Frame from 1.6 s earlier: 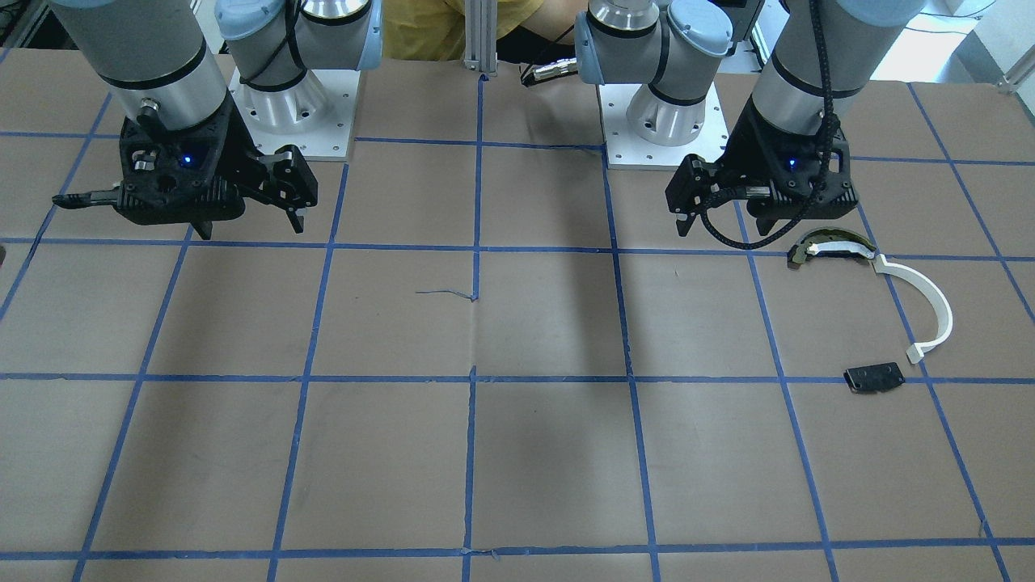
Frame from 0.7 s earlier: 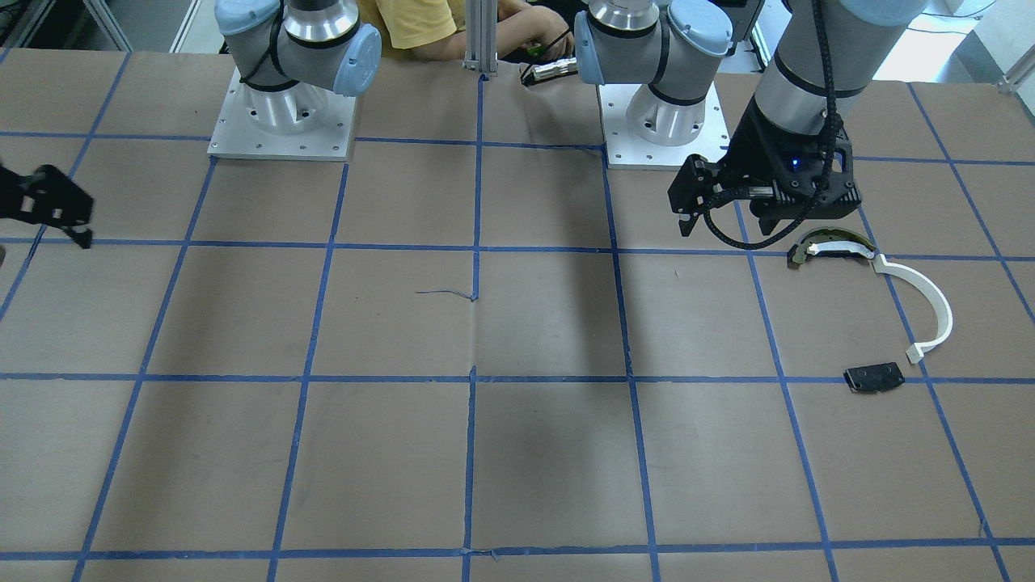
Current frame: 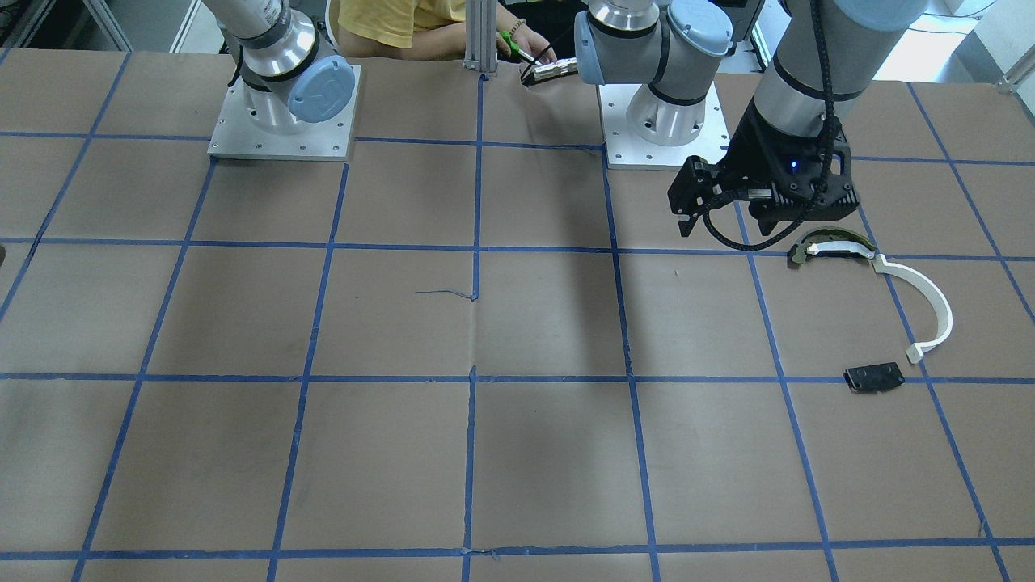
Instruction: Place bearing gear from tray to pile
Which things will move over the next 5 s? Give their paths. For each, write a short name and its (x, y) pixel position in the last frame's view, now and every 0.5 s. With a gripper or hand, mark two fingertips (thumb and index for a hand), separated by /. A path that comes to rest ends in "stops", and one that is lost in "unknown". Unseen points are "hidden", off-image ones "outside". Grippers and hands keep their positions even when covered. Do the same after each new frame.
hand on the right: (521, 39)/(539, 53) (457, 43)/(474, 54) (398, 47)/(414, 55) outside outside outside outside outside (517, 42)/(530, 60) (514, 34)/(524, 51) (510, 26)/(518, 42)
robot's right gripper: outside outside outside outside outside outside outside outside outside (31, 332)/(11, 336) (291, 331)/(274, 333)

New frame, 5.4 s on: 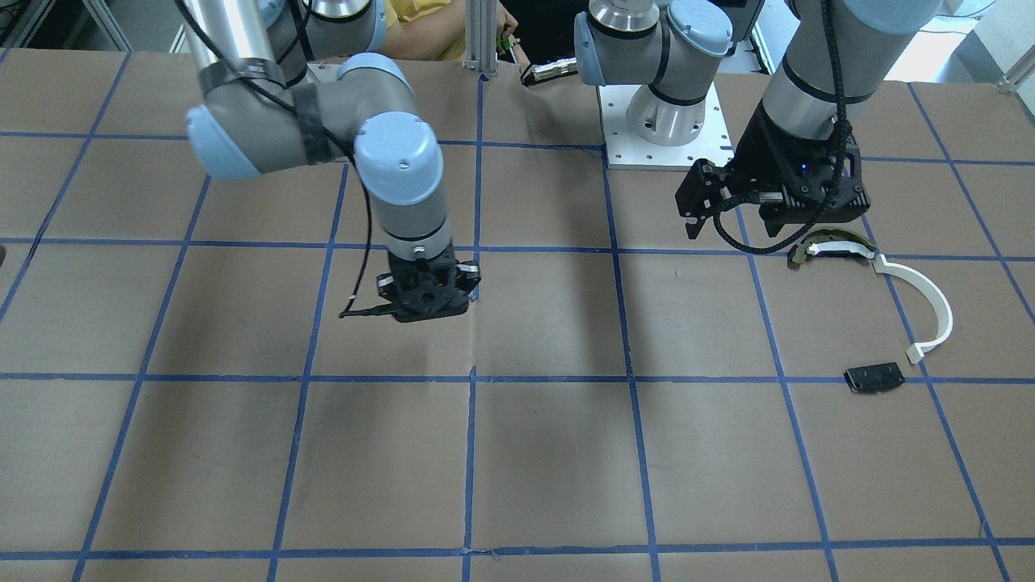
hand on the right: (508, 21)/(514, 36) (510, 20)/(518, 33) (513, 19)/(521, 31) (515, 20)/(523, 31) (521, 26)/(530, 36) (532, 39)/(543, 49) (539, 48)/(552, 58) stops
robot's left gripper: (767, 232)/(695, 234) (764, 240)/(693, 243) (760, 247)/(690, 249) (680, 271)/(612, 272) (576, 312)/(515, 307) (539, 324)/(481, 317) (527, 325)/(472, 316) (528, 322)/(478, 314) (523, 326)/(482, 319) (510, 325)/(492, 322) (517, 334)/(503, 332)
robot's right gripper: (443, 313)/(428, 315) (501, 311)/(487, 314) (417, 324)/(361, 335) (189, 294)/(113, 318) (23, 256)/outside outside outside outside outside outside outside

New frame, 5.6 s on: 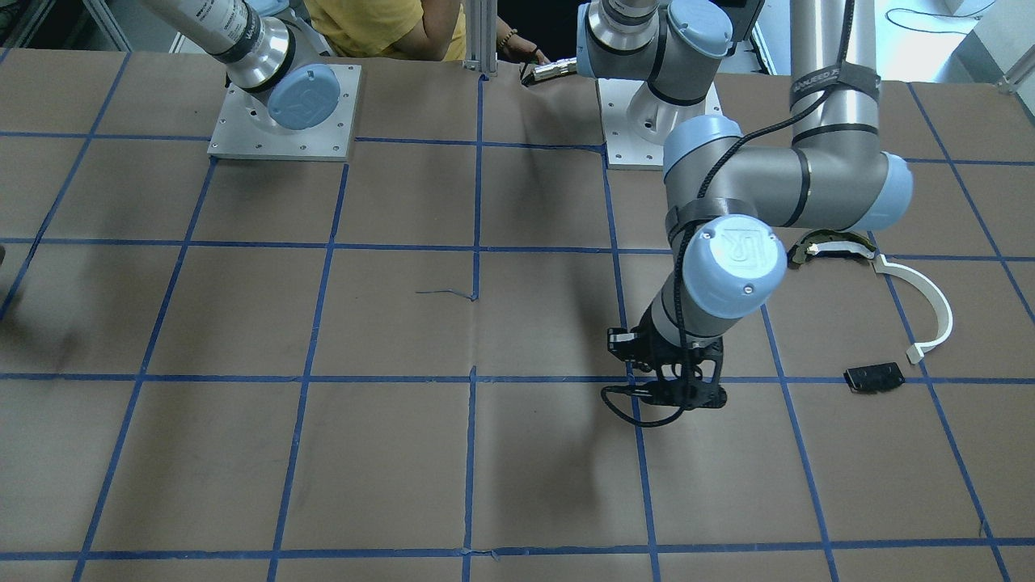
robot's left gripper: (654, 363)/(638, 362) (800, 362)/(784, 362) (888, 323)/(874, 324) (885, 321)/(872, 322) (878, 323)/(865, 324) (896, 318)/(854, 323) (912, 335)/(859, 340) (794, 385)/(731, 388) (646, 369)/(584, 371) (593, 349)/(532, 347) (566, 334)/(509, 330)
robot's right gripper: outside outside (34, 331)/(16, 342) (280, 356)/(263, 363) (486, 329)/(471, 331) (510, 325)/(486, 327) (413, 322)/(345, 328) (290, 250)/(205, 256) (313, 221)/(226, 235) (312, 220)/(224, 239) (282, 227)/(194, 241)

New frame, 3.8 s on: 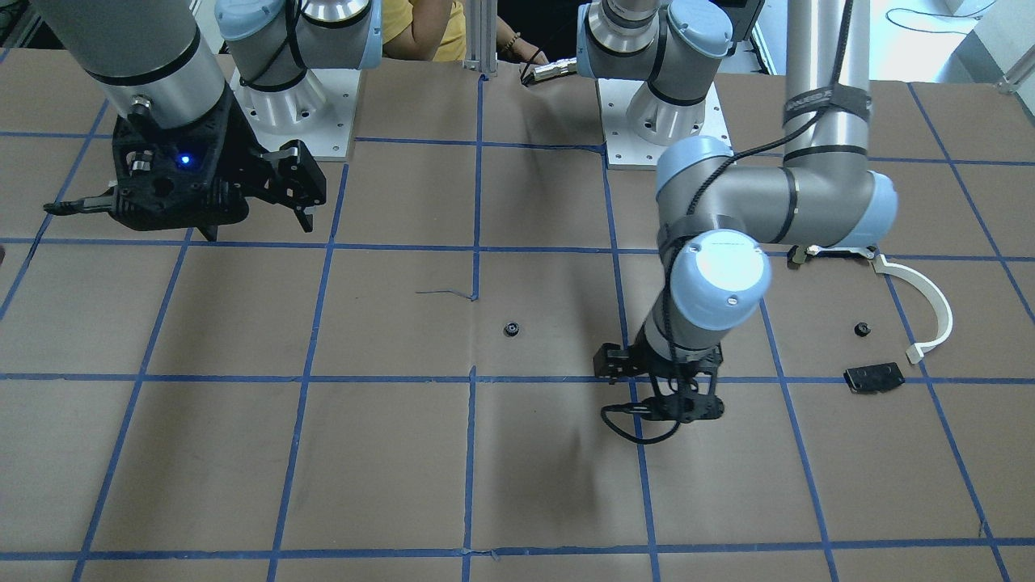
robot's left gripper: (683, 376)/(620, 379) (603, 353)/(542, 353) (574, 337)/(516, 334) (550, 328)/(496, 324) (544, 326)/(493, 322) (533, 327)/(503, 324) (519, 325)/(505, 324) (573, 344)/(558, 344) (750, 351)/(734, 351) (850, 322)/(836, 322) (858, 311)/(845, 311)
robot's right gripper: (306, 226)/(218, 235) (315, 218)/(228, 237) (287, 230)/(198, 245) (282, 210)/(196, 222) (283, 209)/(197, 217) (281, 214)/(194, 222) (269, 218)/(180, 224) (260, 229)/(170, 235) stops

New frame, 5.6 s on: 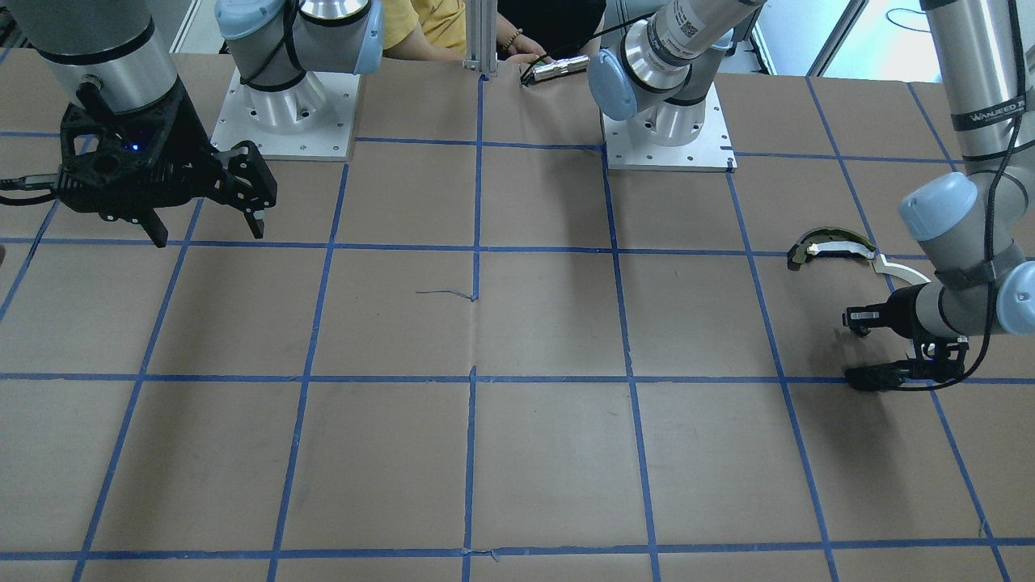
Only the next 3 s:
robot's left gripper: (859, 319)/(846, 319) (858, 321)/(845, 322) (873, 323)/(840, 324) (899, 331)/(844, 334) (869, 315)/(800, 319) (785, 248)/(709, 248) (752, 211)/(678, 209)

